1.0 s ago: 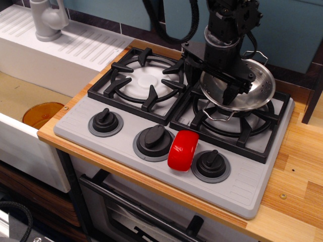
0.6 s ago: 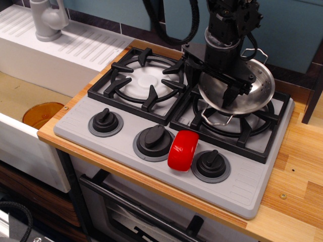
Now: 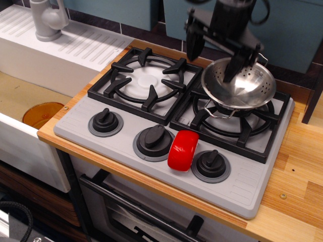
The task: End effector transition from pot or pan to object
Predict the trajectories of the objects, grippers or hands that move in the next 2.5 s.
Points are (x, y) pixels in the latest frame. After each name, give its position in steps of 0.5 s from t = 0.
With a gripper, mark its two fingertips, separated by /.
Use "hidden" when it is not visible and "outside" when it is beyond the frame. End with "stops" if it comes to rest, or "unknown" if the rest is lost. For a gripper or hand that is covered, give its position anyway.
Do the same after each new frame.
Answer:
black robot gripper: (192, 60)/(227, 82) (171, 57)/(209, 81) (159, 96)/(199, 122) (168, 123)/(209, 146) (156, 140)/(197, 161) (159, 143)/(196, 165)

